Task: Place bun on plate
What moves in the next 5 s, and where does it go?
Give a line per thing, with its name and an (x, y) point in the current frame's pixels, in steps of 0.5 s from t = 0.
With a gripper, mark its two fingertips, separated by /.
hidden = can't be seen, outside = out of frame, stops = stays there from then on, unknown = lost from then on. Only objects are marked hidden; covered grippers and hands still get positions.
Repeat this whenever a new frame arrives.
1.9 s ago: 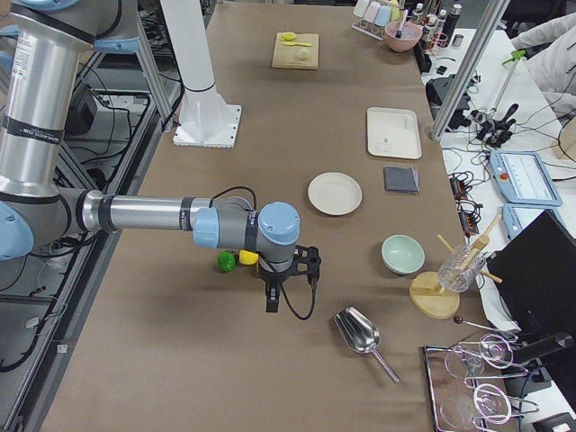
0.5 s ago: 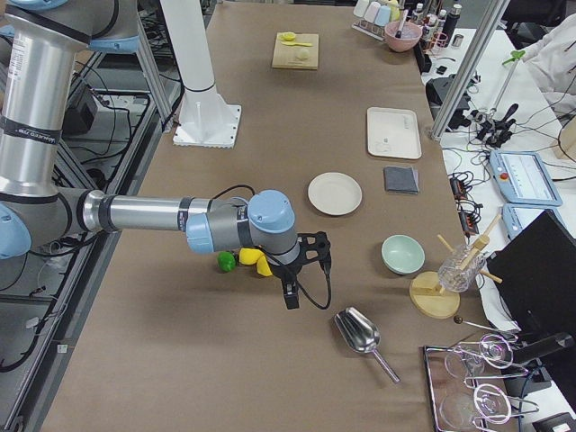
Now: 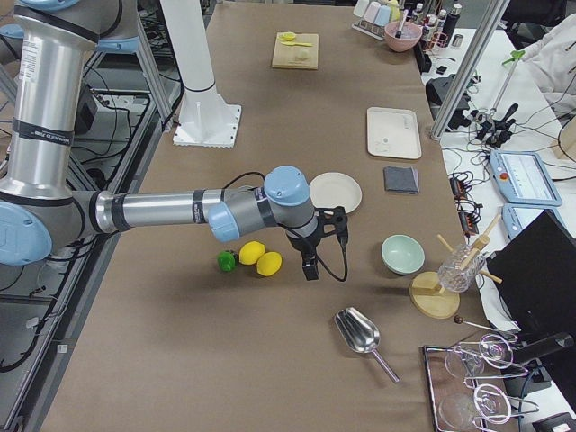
round cream plate: (335, 193) (335, 193) (335, 193) (335, 193) (334, 193) (328, 190) (327, 169) (319, 140) (312, 114) (307, 116) (306, 116)
robot's right gripper: (313, 248)/(315, 278) (327, 210)/(327, 235) (332, 197)/(330, 217) (328, 205)/(326, 219) (325, 211)/(324, 218) (325, 210)/(324, 213) (325, 185)/(325, 186) (319, 151)/(319, 152) (301, 130)/(301, 131) (298, 128)/(297, 129) (305, 120)/(300, 132)

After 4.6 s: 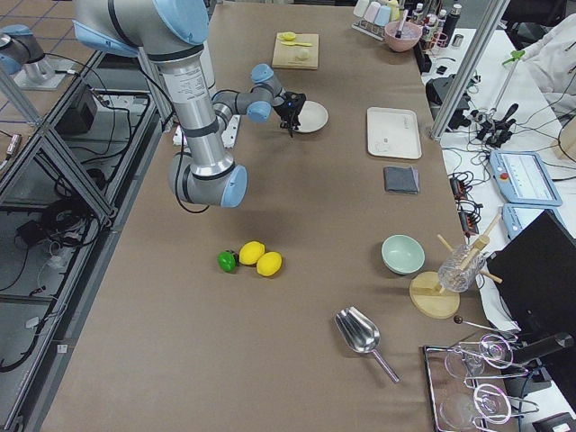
small pale bun: (302, 54) (302, 54) (302, 54) (302, 54) (302, 54) (303, 54) (304, 55) (306, 55) (306, 66) (305, 94) (304, 111)
robot's left gripper: outside outside (324, 8)/(320, 14) (312, 34)/(310, 40) (306, 48)/(304, 56) (304, 52)/(302, 60) (304, 56)/(302, 61) (302, 57)/(302, 58) (311, 69)/(310, 70) (306, 104)/(306, 105) (302, 116)/(302, 117)
robot's right gripper: (299, 128)/(298, 130) (309, 116)/(303, 132) (327, 130)/(324, 150) (327, 184)/(331, 209) (318, 220)/(323, 247) (317, 223)/(322, 250) (317, 223)/(322, 251) (318, 223)/(323, 251) (315, 227)/(320, 256) (307, 239)/(309, 269) (305, 243)/(306, 274)

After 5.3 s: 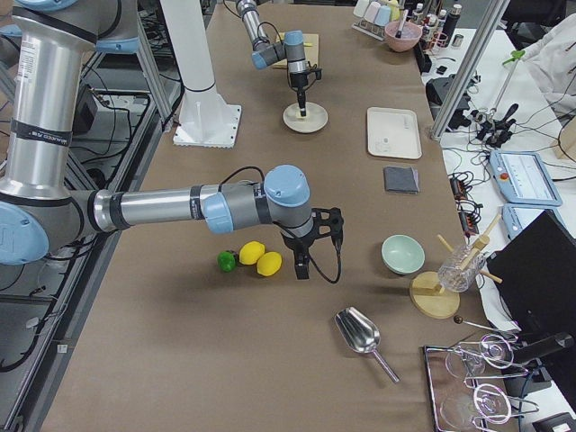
robot's left gripper: (303, 116)/(302, 118) (303, 114)/(302, 117) (304, 101)/(304, 106) (321, 57)/(319, 66) (343, 3)/(338, 14) outside outside outside/(311, 1) outside stops
robot's right gripper: (305, 244)/(306, 274) (304, 245)/(306, 275) (301, 250)/(301, 280) (293, 262)/(293, 293) (285, 265)/(283, 297) (278, 268)/(276, 301) (269, 283)/(265, 317) (270, 286)/(268, 319) (268, 286)/(266, 320) (266, 287)/(263, 321) (264, 289)/(261, 323)

